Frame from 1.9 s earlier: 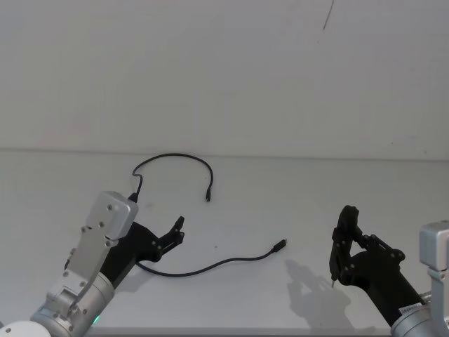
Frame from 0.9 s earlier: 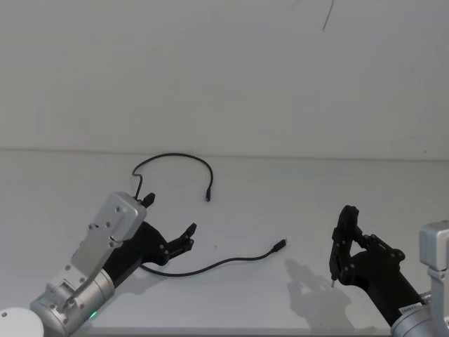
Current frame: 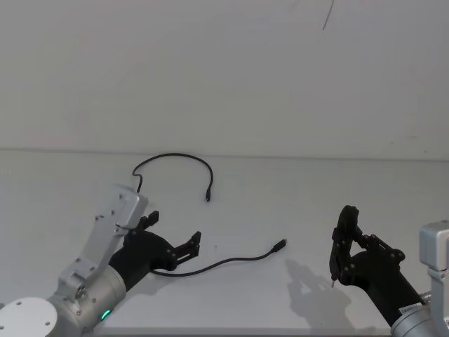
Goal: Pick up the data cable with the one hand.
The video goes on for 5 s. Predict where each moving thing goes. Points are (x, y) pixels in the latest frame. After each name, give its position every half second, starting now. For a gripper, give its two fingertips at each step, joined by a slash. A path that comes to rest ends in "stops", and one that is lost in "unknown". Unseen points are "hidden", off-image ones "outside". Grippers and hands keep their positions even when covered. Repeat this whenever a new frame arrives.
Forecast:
black data cable: (184, 221) (184, 221) (184, 221) (184, 221) (184, 221) (184, 221) (184, 221) (184, 221) (183, 219) (185, 212) (181, 214)
robot's left gripper: (160, 211)/(199, 233) (177, 222)/(214, 245) (190, 223)/(223, 250) (201, 226)/(229, 257) (210, 231)/(234, 265) (219, 233)/(242, 267) (227, 240)/(250, 267) (234, 249)/(245, 260) (237, 254)/(239, 256) (241, 237)/(244, 239) (221, 216)/(223, 217)

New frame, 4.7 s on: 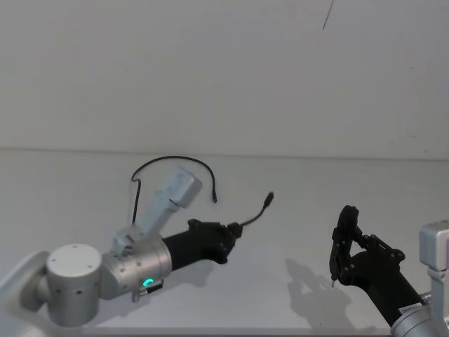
black data cable: (186, 208) (178, 218) (171, 229) (168, 236) stops
black voltage tester pen: (342, 242) (342, 242) (342, 242) (342, 242) (341, 235) (335, 217) (327, 194) (318, 172) (306, 167) (297, 172) (297, 173)
robot's left gripper: (239, 224)/(241, 226) (211, 219)/(213, 221) (206, 243)/(208, 245) (214, 267)/(216, 270) stops
robot's right gripper: (338, 234)/(351, 230) (338, 234)/(351, 230) (338, 234)/(351, 230) (338, 234)/(351, 230) (338, 233)/(351, 230) (331, 201)/(343, 198) (318, 160)/(330, 158) (316, 152)/(328, 152) (304, 158)/(315, 158) (296, 161)/(306, 161) (295, 163)/(306, 163)

